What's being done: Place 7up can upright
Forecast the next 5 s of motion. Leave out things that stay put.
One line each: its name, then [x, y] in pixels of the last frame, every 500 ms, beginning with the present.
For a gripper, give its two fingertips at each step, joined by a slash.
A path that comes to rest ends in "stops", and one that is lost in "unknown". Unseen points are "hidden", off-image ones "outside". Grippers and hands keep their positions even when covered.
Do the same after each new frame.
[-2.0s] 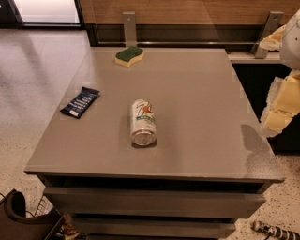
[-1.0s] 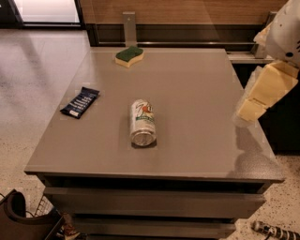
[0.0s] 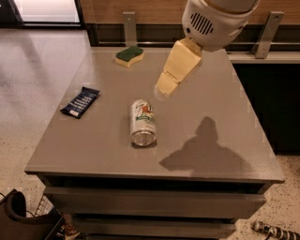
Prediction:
robot gripper: [160, 97]/[220, 41] [150, 98]/[229, 56] [149, 96]/[229, 56] [137, 95]/[219, 64] [125, 93]/[204, 73] [115, 94]/[193, 83] [113, 100]/[192, 94] [112, 108]/[191, 102] [110, 116]/[186, 108] [108, 120]/[181, 113] [122, 126]/[167, 121]

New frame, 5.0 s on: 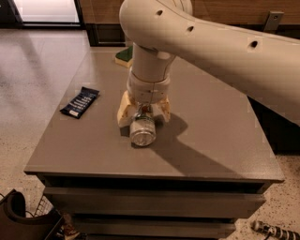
silver 7up can: [143, 122] [146, 121] [146, 121] [146, 118] [150, 107] [157, 92] [161, 75] [151, 75] [140, 75] [133, 78] [129, 89]
robot gripper: [122, 126]/[167, 121] [130, 127]/[161, 121] [130, 127]/[160, 121] [129, 125]/[159, 118] [134, 113]/[164, 106] [141, 95]/[165, 88] [144, 75]/[157, 64] [134, 76]/[146, 64] [124, 77]/[135, 65] [116, 82]/[127, 68] [114, 94]/[124, 79]

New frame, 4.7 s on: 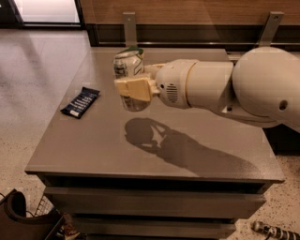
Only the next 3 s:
silver 7up can: [132, 81] [128, 93] [126, 106] [126, 117] [128, 122] stops
robot gripper: [115, 86]/[126, 71] [113, 98]/[124, 83] [112, 112]/[122, 95] [112, 124]/[122, 106] [114, 130]/[125, 112] [113, 130]/[125, 111] [113, 129]/[126, 110]

